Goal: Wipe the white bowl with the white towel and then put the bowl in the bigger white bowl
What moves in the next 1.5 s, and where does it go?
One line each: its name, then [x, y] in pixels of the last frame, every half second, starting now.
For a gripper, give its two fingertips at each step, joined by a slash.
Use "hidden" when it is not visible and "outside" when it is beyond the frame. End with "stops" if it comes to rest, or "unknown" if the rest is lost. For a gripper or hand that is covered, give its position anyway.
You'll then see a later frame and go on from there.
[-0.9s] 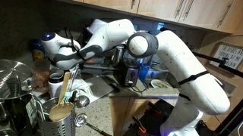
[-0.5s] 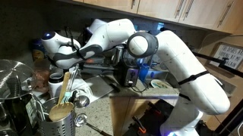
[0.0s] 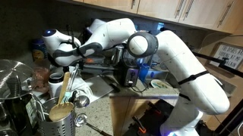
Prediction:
gripper: [68, 66]/[69, 75] [73, 64]/[72, 72] [80, 65]/[75, 72] [84, 67]/[77, 73]

